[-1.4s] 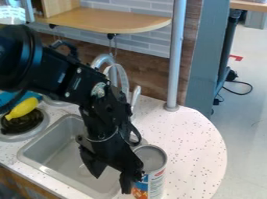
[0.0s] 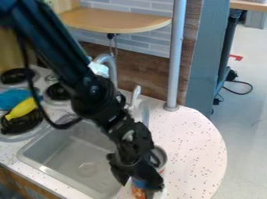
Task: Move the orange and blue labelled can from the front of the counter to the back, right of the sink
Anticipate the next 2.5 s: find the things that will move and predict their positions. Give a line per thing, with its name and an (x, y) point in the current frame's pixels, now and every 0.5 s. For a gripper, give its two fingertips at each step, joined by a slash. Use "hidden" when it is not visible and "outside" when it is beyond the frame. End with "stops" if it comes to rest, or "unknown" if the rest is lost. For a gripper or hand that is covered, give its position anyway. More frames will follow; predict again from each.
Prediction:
orange and blue labelled can: (149, 175) (158, 161) (167, 148) (174, 134) (174, 131) (174, 131)
black robot gripper: (123, 185)/(149, 197) (135, 173)/(160, 184) (146, 160)/(171, 169) (155, 148)/(180, 155) (156, 144)/(180, 150) (146, 149)/(171, 156)

